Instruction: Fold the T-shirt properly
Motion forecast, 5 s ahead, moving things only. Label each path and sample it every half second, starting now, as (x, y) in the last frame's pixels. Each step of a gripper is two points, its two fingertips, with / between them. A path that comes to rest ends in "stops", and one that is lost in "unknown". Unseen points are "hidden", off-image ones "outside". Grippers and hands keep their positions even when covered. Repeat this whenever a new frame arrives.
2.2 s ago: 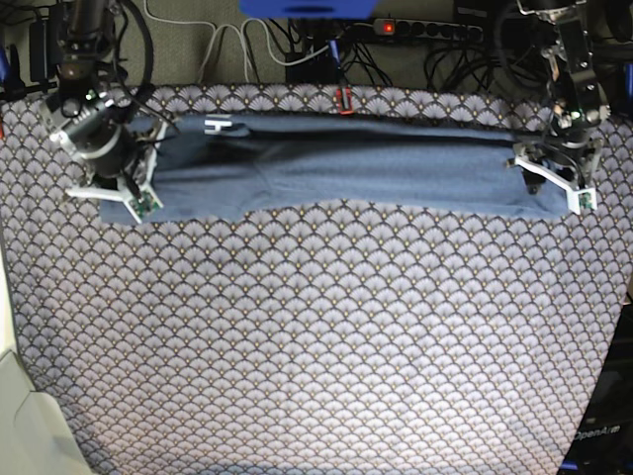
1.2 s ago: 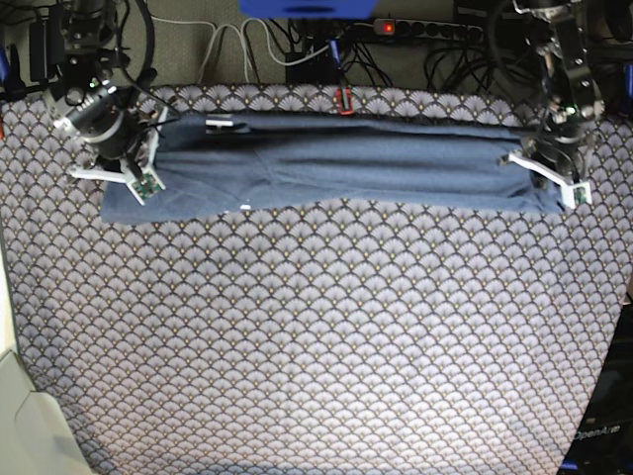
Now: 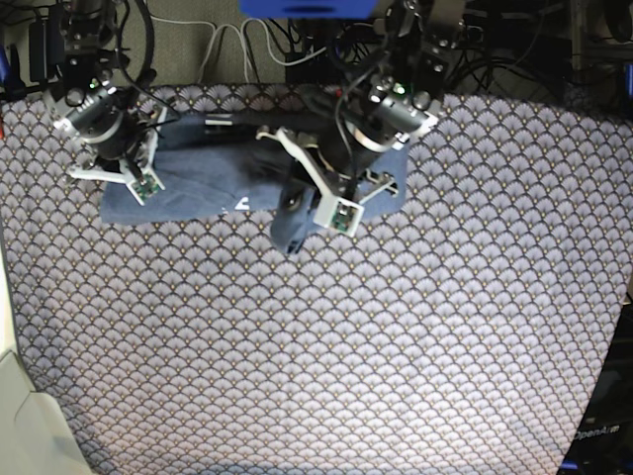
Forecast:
robot's left gripper: (289, 208)/(283, 205) (303, 196)/(273, 182) (383, 220)/(356, 216) (393, 190)/(382, 189) (397, 191)/(380, 189) (398, 194)/(381, 191) (405, 205)/(387, 202) (407, 205)/(389, 202) (416, 208)/(398, 204) (417, 201)/(399, 197) (465, 192)/(447, 190)
robot's right gripper: (150, 169)/(147, 171) (149, 169)/(147, 171) (146, 180)/(143, 182) (141, 167)/(116, 186) (133, 180)/(104, 198) (138, 175)/(111, 191) (132, 176)/(105, 190) (135, 167)/(109, 181) (155, 164)/(129, 174) (144, 170)/(140, 172) (138, 192)/(134, 195)

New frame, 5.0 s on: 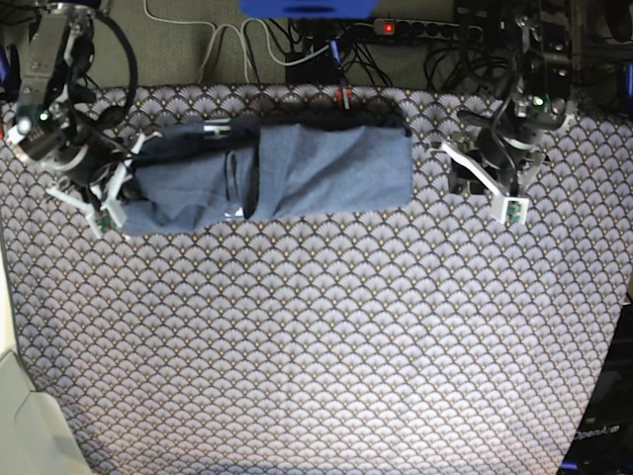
blue T-shirt with white lettering: (267, 172) (292, 172) (317, 172) (331, 172) (336, 171) (337, 169) stops
robot's left gripper: (465, 192)/(447, 190) (515, 178)/(497, 178) (519, 155)/(502, 156) (518, 149)/(501, 149) (518, 145)/(501, 146) (518, 148)/(501, 149) (518, 148)/(501, 149) (518, 153)/(501, 154) (518, 151)/(501, 152) (518, 150)/(501, 151) (519, 138)/(502, 139)
robot's right gripper: (138, 192)/(134, 195) (208, 169)/(205, 172) (300, 165)/(297, 169) (345, 171)/(343, 176) (378, 167)/(375, 171) (400, 165)/(385, 194) (374, 194)/(368, 206) (329, 176)/(328, 178) (372, 138)/(371, 140) (386, 158)/(385, 160) (389, 166)/(388, 168)

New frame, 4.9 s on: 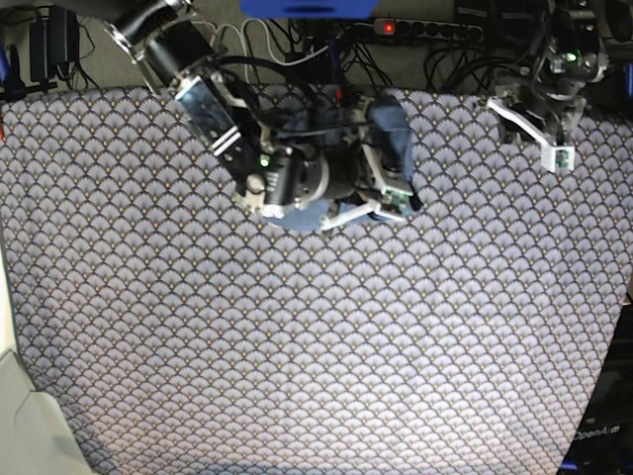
blue T-shirt with white lettering: (338, 166) (338, 164) (338, 164) (338, 164) (338, 164) (338, 164) (338, 164) (338, 164) (335, 169) (319, 194) (308, 207)
robot's left gripper: (517, 139)/(500, 140) (529, 135)/(512, 136) (529, 134)/(512, 135) (528, 134)/(511, 135) (499, 140)/(482, 140) (499, 138)/(482, 139) (482, 136)/(465, 136) (448, 109)/(430, 106) (409, 139)/(392, 135) (403, 205)/(387, 205) (373, 255)/(357, 256)
robot's right gripper: (392, 169)/(392, 170) (398, 190)/(397, 192) (397, 197)/(396, 198) (396, 219)/(396, 221) (316, 194)/(315, 196) (279, 205)/(278, 206) (286, 148)/(285, 150) (241, 195)/(240, 196) (241, 182)/(240, 183) (240, 185)/(239, 186) (221, 205)/(220, 206)

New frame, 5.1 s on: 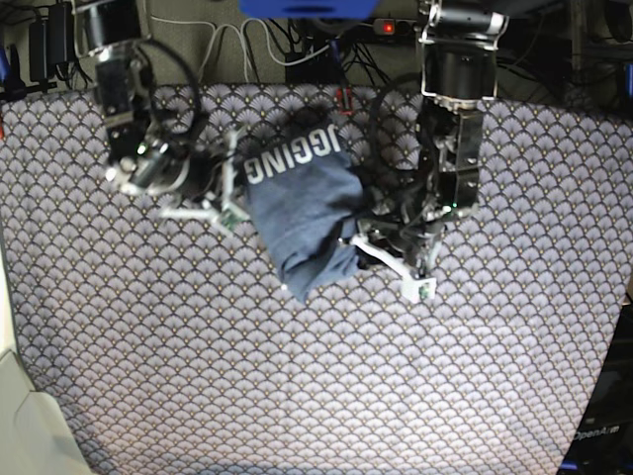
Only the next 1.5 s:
blue T-shirt with white lettering: (307, 209) (316, 199) stops
robot's left gripper: (369, 256)/(354, 258) (365, 253)/(350, 254) (480, 174)/(463, 175) (456, 48)/(444, 46)
robot's right gripper: (241, 189)/(240, 190) (260, 158)/(259, 159) (178, 150)/(177, 151) (159, 41)/(158, 42)

